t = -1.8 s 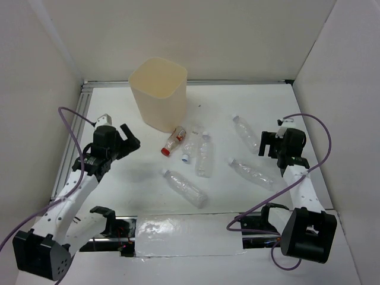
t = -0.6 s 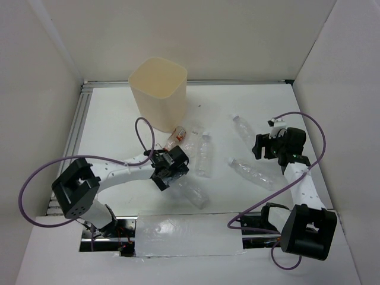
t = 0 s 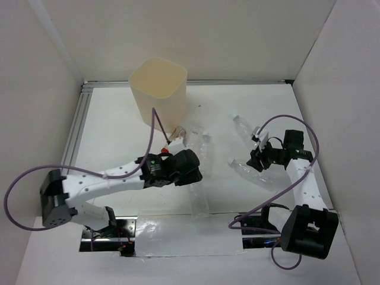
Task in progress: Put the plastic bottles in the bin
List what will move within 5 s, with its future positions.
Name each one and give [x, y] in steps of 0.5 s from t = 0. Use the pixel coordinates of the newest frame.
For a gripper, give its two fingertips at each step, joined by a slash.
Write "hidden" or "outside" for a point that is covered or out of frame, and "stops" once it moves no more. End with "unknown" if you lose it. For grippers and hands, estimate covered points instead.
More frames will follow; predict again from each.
clear plastic bottle with white cap: [197, 191] [177, 91] hidden [156, 90] [160, 87] [161, 87] [161, 87] hidden hidden hidden hidden
clear plastic bottle with white cap: [252, 174] [252, 174] [249, 176] [251, 173] [245, 134] [197, 79] [163, 69] [157, 88] [159, 87] hidden hidden
small bottle with red cap and label: [173, 141] [173, 141] [173, 141] [173, 141] [173, 141] [175, 141] [175, 141] [176, 141] [182, 141] [172, 89] [168, 78]
clear plastic bottle with blue cap: [192, 143] [192, 143] [192, 143] [192, 143] [192, 143] [192, 143] [192, 143] [192, 143] [198, 144] [208, 146] [214, 148]
clear plastic bottle with white cap: [204, 155] [204, 155] [204, 155] [204, 155] [204, 155] [204, 155] [204, 155] [204, 155] [211, 157] [220, 164] [227, 170]
robot's left gripper: [189, 178]/[200, 175] [160, 69]/[173, 63] [130, 64]/[147, 55] [160, 77]/[183, 77] [162, 135]/[180, 142] [155, 142]/[172, 148] [155, 143]/[172, 149] [161, 142]/[175, 147] [165, 151]/[174, 155] [169, 84]/[181, 86] [147, 79]/[166, 76]
robot's right gripper: [247, 163]/[252, 155] [245, 172]/[252, 157] [242, 175]/[249, 160] [240, 178]/[248, 165] [236, 145]/[241, 137] [195, 60]/[201, 53] [141, 67]/[146, 59] [161, 63]/[171, 53] [214, 72]/[225, 61] [243, 127]/[255, 122] [249, 133]/[264, 127]

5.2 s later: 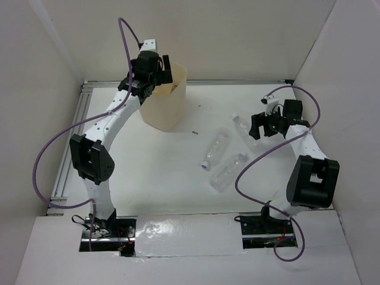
clear plastic bottle with white cap: [248, 134] [246, 125] [223, 83] [149, 59] [144, 80] [146, 89] stops
clear plastic bottle with blue cap: [216, 149] [212, 146] [210, 146] [209, 147] [210, 147] [212, 146] hidden [195, 55] hidden [156, 80] [156, 80]
clear plastic bottle with white cap: [229, 172] [232, 175] [234, 177] [233, 176] [233, 175] [234, 176] [233, 176] [234, 177] [234, 177] [232, 176] [220, 145]
robot's left gripper: [148, 76]/[169, 74] [184, 132]/[202, 142] [174, 166]/[190, 176] [177, 170]/[193, 181] [187, 151]/[204, 160] [201, 149]/[215, 159] [207, 138]/[215, 143] [164, 67]/[175, 67] [148, 79]/[168, 78] [155, 125]/[175, 132] [152, 171]/[169, 175]
robot's right gripper: [250, 134]/[265, 127] [242, 140]/[252, 135] [225, 82]/[231, 76] [149, 71]/[154, 59] [159, 69]/[171, 55] [254, 94]/[264, 89] [252, 141]/[254, 136] [247, 158]/[252, 143] [244, 170]/[243, 148] [239, 184]/[230, 167] [222, 150]/[219, 140]

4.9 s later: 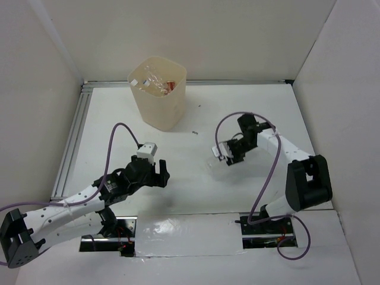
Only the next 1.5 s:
clear plastic bottle with white cap: [226, 158] [178, 66] [150, 72] [154, 80]
robot's left gripper: [151, 171]/[169, 174] [155, 174]/[172, 177] [155, 174]/[173, 176] [158, 169]/[176, 173]
robot's right gripper: [226, 162]/[222, 152] [174, 66]/[177, 53] [146, 88]/[151, 71] [192, 64]/[209, 51]

